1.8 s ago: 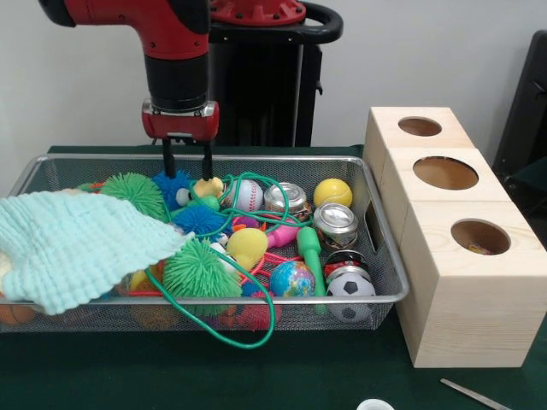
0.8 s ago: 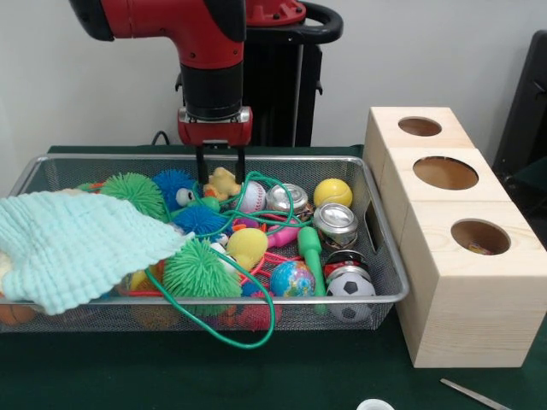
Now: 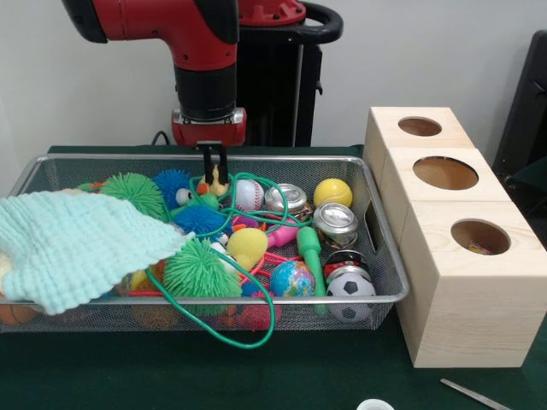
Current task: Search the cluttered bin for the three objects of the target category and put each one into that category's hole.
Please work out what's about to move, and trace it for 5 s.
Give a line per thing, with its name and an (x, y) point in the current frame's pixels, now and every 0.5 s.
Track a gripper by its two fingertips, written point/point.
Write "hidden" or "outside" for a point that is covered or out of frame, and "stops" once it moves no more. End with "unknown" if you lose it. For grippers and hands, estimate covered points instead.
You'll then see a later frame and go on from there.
yellow plush duck: (213, 184) (207, 161) (235, 139) (286, 147) (338, 173) (379, 136) (389, 73) (398, 68) (402, 80) (387, 93) (397, 117)
green jump rope: (248, 243) (244, 235) (245, 231) (246, 238) stops
gripper: (216, 184)/(216, 184) (206, 165)/(206, 165) (232, 127)/(232, 127) (296, 146)/(296, 146) (343, 165)/(343, 166) (381, 128)/(381, 128) (395, 58)/(395, 58) (402, 54)/(402, 54) (411, 72)/(410, 72) (393, 86)/(393, 86) (401, 109)/(401, 109)

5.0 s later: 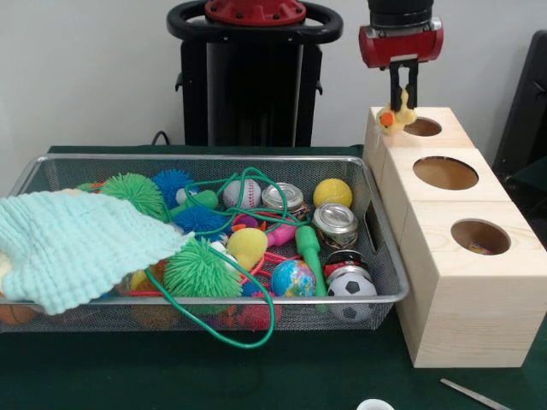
yellow plush duck: (397, 117) (422, 112) (428, 100) (414, 107) (414, 122) (420, 126) (420, 128) (415, 126) (415, 125) hidden hidden
gripper: (403, 109)/(402, 109) (430, 105)/(430, 105) (435, 92)/(435, 92) (417, 103)/(417, 103) (424, 120)/(424, 120) (426, 126)/(426, 126) (423, 129)/(423, 129) (414, 125)/(414, 125) (423, 108)/(394, 111) (428, 103)/(400, 106) (407, 95)/(379, 96)

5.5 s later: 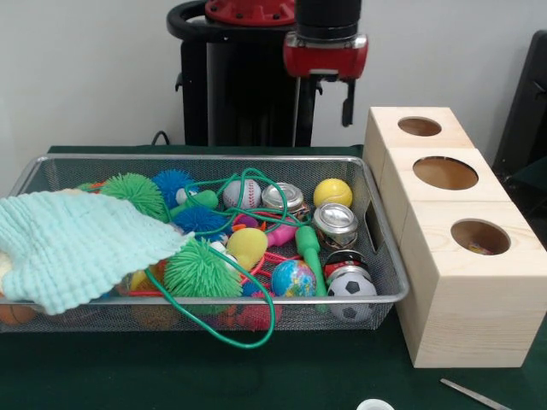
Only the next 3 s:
gripper: (342, 122)/(312, 121) (280, 158)/(247, 155) (242, 155)/(207, 150) (229, 151)/(194, 147) (240, 152)/(204, 148) (252, 185)/(216, 182) (304, 203)/(270, 202)

